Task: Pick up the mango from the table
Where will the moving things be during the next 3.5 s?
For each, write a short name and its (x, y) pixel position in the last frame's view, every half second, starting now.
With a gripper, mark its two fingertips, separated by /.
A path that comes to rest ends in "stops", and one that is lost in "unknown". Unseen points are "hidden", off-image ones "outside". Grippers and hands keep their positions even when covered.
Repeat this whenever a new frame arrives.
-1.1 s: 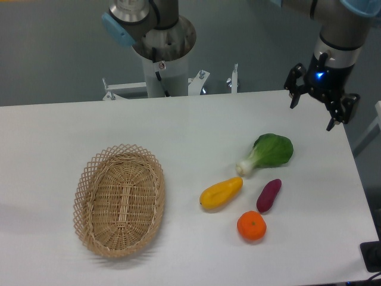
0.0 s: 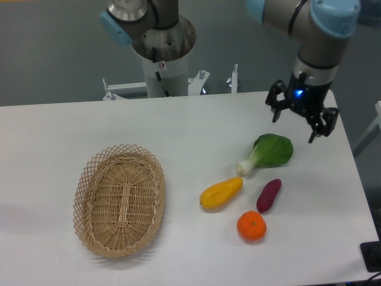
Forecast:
yellow mango: (221, 193) (221, 193) (221, 193) (221, 193) (221, 193) (220, 190) (224, 188) (233, 188)
gripper: (311, 138)/(278, 119) (268, 165)/(237, 149) (234, 189)/(207, 172) (228, 196)/(205, 176) (226, 204)/(203, 184) (224, 204)/(202, 186) (220, 201)/(208, 191) (232, 200)/(217, 192)

